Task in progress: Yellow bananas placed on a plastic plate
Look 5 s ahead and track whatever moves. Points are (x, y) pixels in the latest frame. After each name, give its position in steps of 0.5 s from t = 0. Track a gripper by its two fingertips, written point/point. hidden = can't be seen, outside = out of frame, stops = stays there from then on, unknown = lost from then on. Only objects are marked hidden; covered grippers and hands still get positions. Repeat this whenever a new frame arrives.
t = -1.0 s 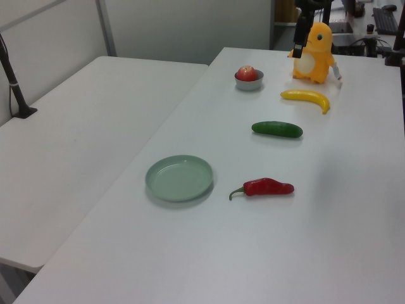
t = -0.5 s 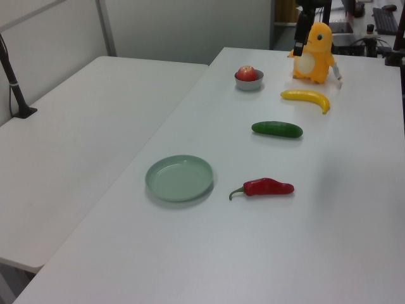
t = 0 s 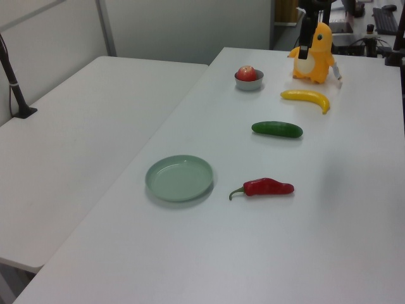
yellow banana: (308, 98) (308, 98) (308, 98) (308, 98) (308, 98) (308, 98) (309, 97) (307, 96) (293, 93) (263, 85) (234, 94)
gripper: (308, 49)/(303, 59) (308, 65)/(308, 78) (309, 52)/(303, 64) (315, 60)/(306, 73) (320, 73)/(311, 86) (319, 83)/(310, 97) (318, 93)/(313, 99) (316, 94)/(313, 99) (303, 91)/(299, 95) (273, 84)/(269, 88) (246, 98)/(240, 100)

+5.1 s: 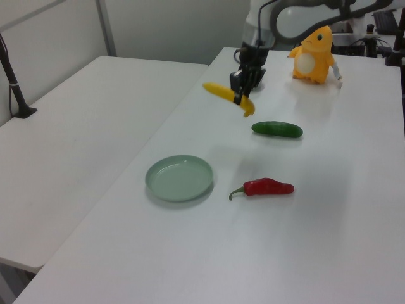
yellow banana: (231, 96) (212, 125) (197, 154) (191, 163) (187, 168) (187, 172) stops
gripper: (244, 101)/(238, 103) (225, 132)/(217, 134) (210, 158)/(203, 161) (203, 167)/(195, 170) (199, 171)/(191, 173) (205, 163)/(183, 168) (212, 111)/(189, 112) (279, 69)/(255, 76) (329, 34)/(306, 41) (338, 30)/(325, 39) (308, 35)/(300, 44)

